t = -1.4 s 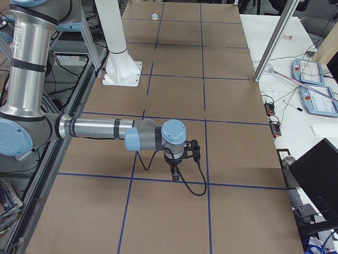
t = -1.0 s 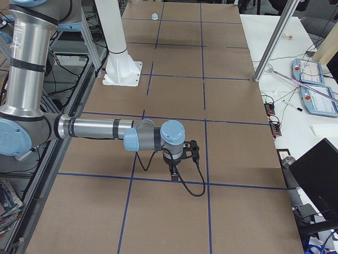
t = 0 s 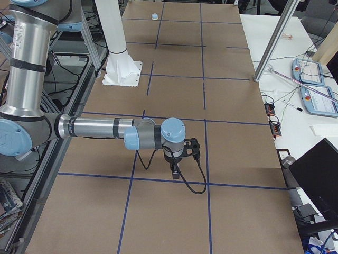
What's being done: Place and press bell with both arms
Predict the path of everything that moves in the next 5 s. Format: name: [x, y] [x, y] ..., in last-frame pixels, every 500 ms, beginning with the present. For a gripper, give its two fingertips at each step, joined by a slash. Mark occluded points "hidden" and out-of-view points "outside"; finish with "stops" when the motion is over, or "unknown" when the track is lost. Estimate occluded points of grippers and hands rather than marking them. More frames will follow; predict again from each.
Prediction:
small blue and white bell: [155, 17] [155, 17] [155, 17] [155, 17] [155, 17] [155, 17] [156, 17] [160, 17] [164, 17] [170, 19] [178, 26]
robot's left gripper: outside [173, 3]/[171, 7] [165, 11]/[162, 15] [159, 15]/[156, 18] [156, 16]/[153, 20] [155, 17]/[152, 21] [154, 17]/[151, 21] [154, 18]/[152, 21] [161, 18]/[158, 21] [169, 20]/[167, 22] [180, 25]/[178, 28]

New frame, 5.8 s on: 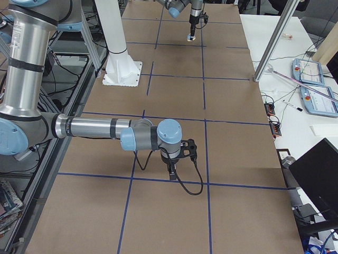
small blue and white bell: [191, 38] [194, 51] [198, 64] [201, 76] [201, 77] [201, 77] [201, 77] hidden hidden hidden hidden
robot's left gripper: [189, 39]/[189, 43] [192, 56]/[193, 60] [196, 69]/[199, 74] [198, 75]/[200, 80] [198, 75]/[201, 80] [202, 67]/[205, 75] [200, 46]/[201, 52] [199, 19]/[196, 25] [196, 2]/[193, 7] outside/[183, 1] outside/[183, 1]
robot's right gripper: [170, 158]/[172, 176] [170, 158]/[172, 176] [170, 158]/[172, 176] [170, 158]/[172, 176] [170, 158]/[172, 176] [170, 157]/[173, 175] [174, 152]/[178, 169] [188, 134]/[195, 149] [197, 101]/[202, 115] [196, 77]/[198, 88] [197, 68]/[197, 73]

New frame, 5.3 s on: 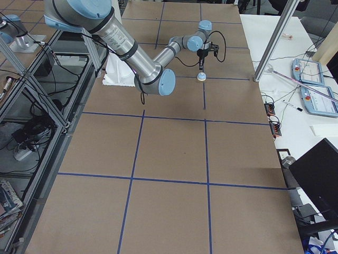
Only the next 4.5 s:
robot's right gripper: [201, 70]/[201, 71] [203, 72]/[203, 72] [201, 73]/[201, 73] [201, 74]/[201, 74] [202, 72]/[202, 72] [207, 65]/[206, 67] [214, 68]/[215, 77] [212, 92]/[216, 103] [193, 120]/[198, 133] [171, 147]/[176, 164]

